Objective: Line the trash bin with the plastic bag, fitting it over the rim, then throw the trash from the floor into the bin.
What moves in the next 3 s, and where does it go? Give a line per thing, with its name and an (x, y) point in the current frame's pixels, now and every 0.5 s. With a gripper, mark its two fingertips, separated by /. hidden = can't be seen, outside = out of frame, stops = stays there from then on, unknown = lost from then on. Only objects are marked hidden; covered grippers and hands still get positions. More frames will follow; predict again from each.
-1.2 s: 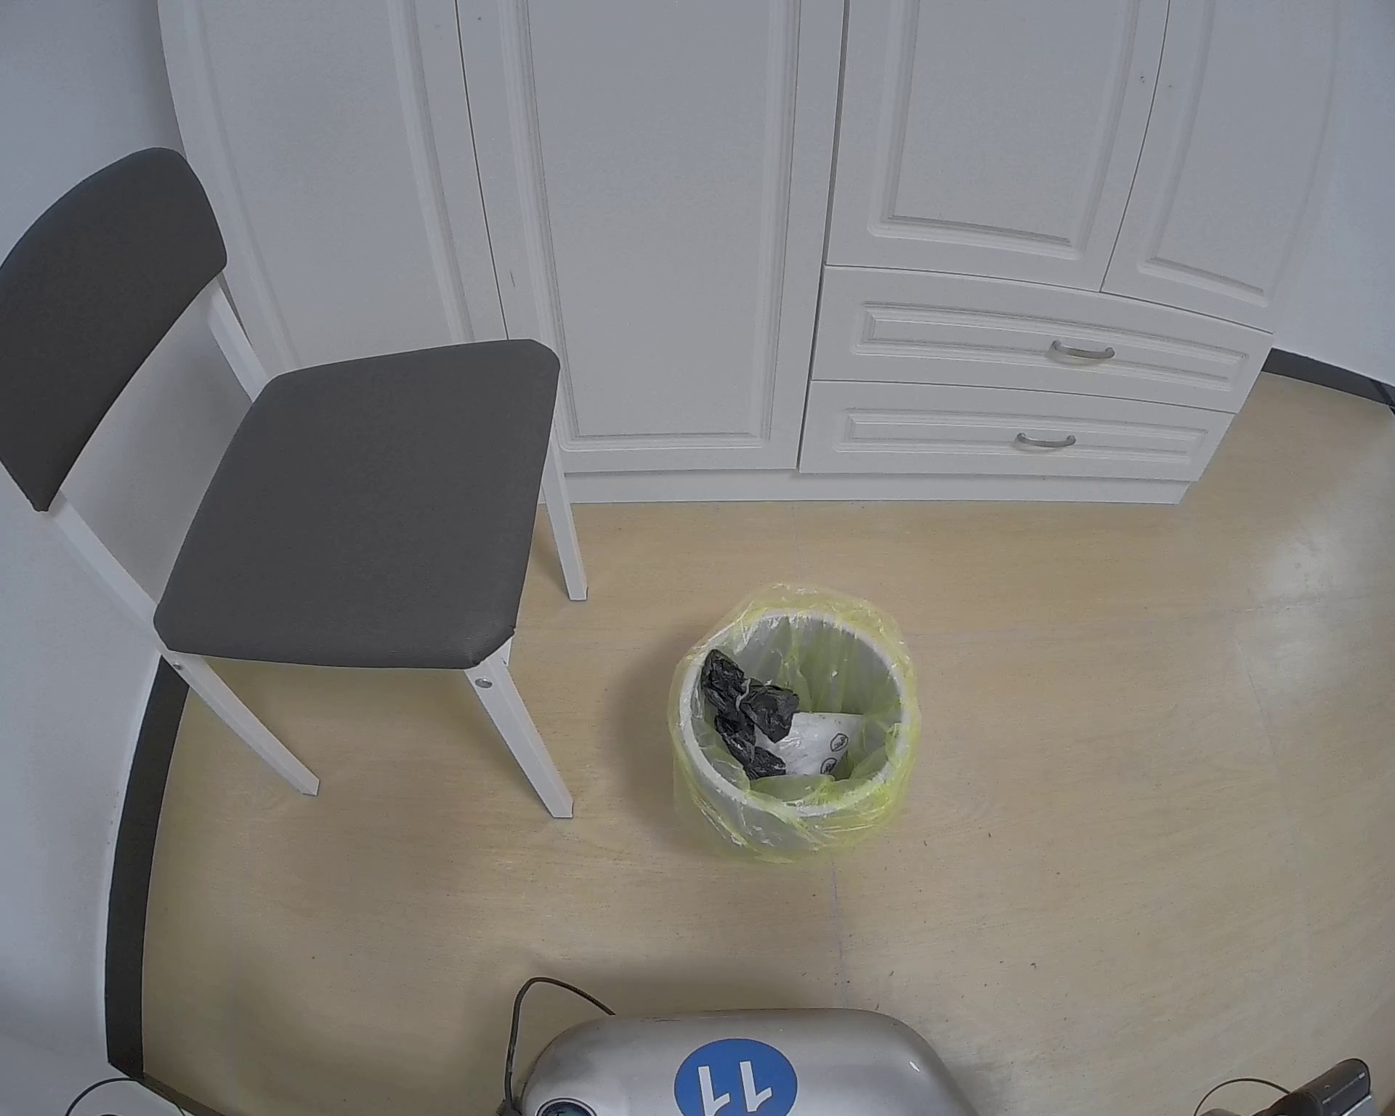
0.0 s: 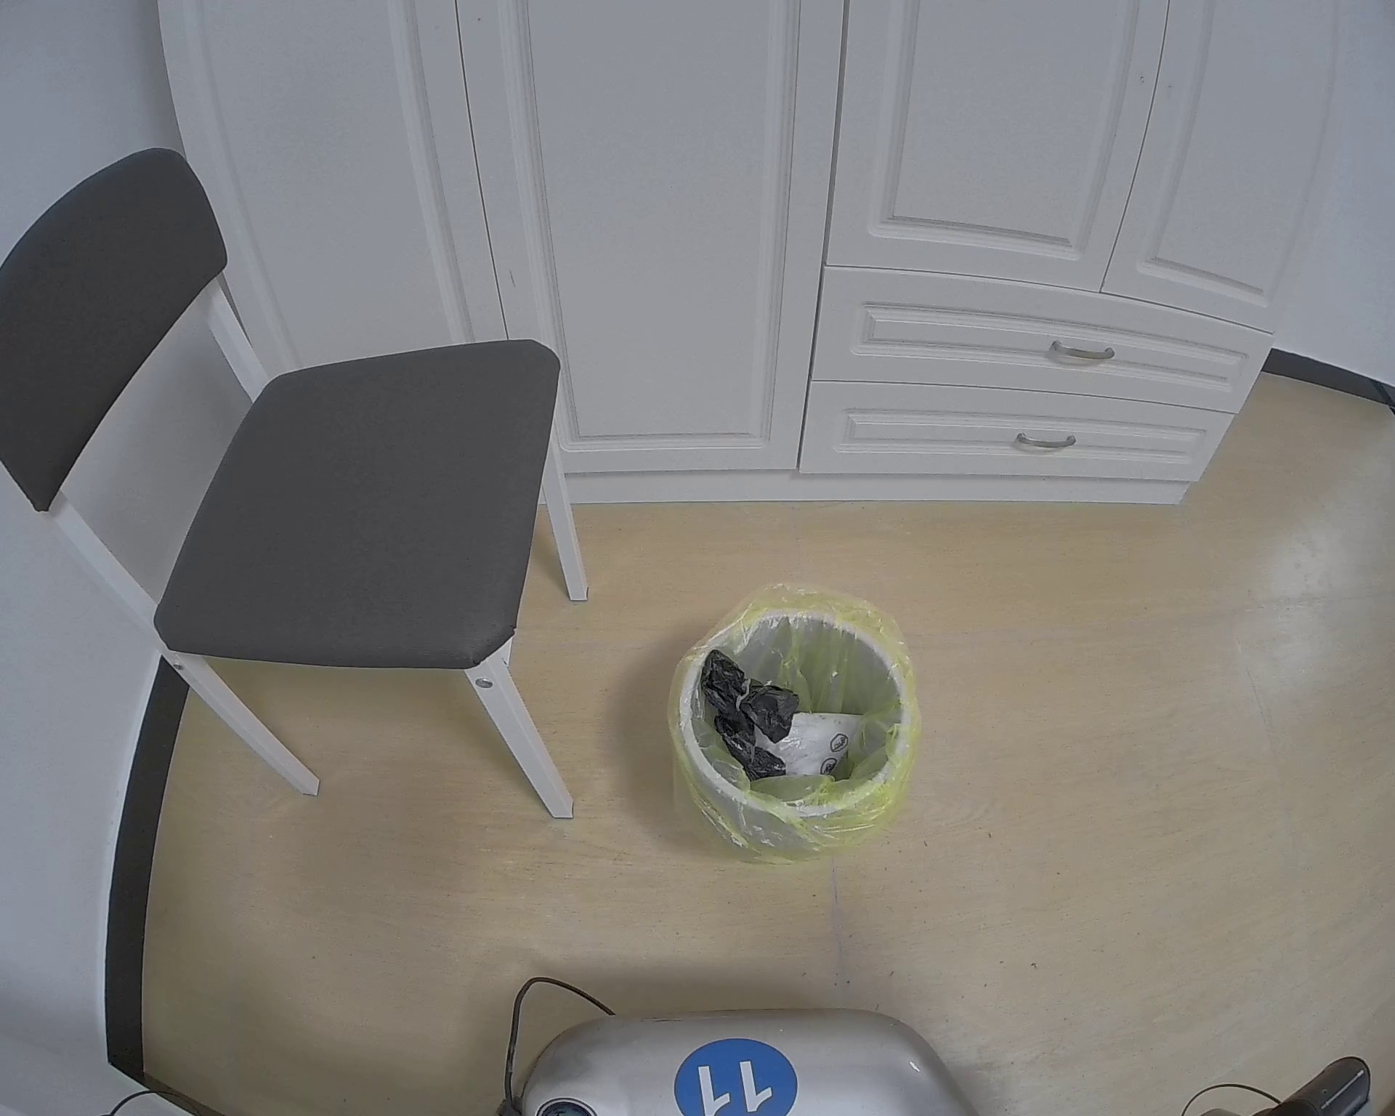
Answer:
robot's left gripper: outside outside (11, 887)/(119, 957) (74, 946)/(180, 1006) stops
robot's right gripper: outside outside outside outside (1328, 918)/outside (1330, 917)/outside (1308, 939)/(1382, 895)

